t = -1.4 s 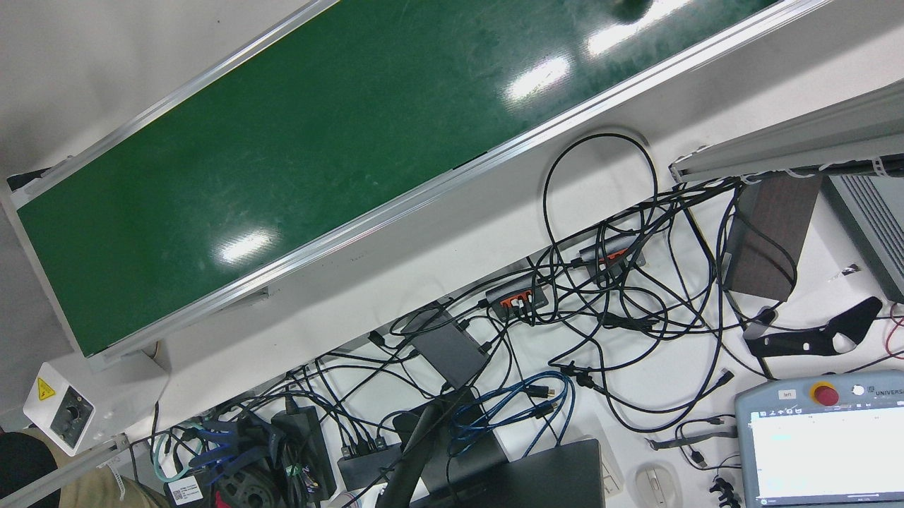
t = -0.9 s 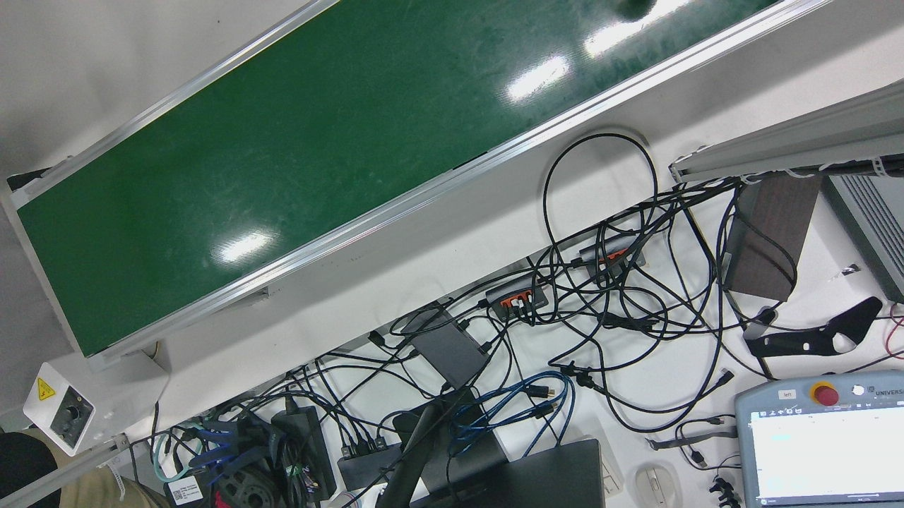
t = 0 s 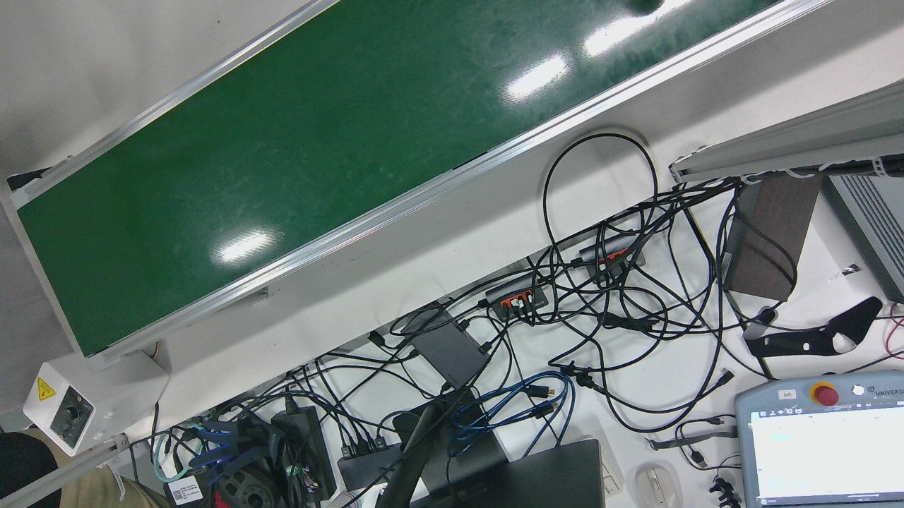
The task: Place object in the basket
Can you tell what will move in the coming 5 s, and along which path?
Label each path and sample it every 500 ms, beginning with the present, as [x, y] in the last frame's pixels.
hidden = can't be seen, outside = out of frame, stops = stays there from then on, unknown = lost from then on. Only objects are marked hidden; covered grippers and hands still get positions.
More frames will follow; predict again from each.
dark green round object: [641, 3] [646, 2] [650, 2] [655, 1] [660, 0] hidden hidden hidden hidden hidden hidden

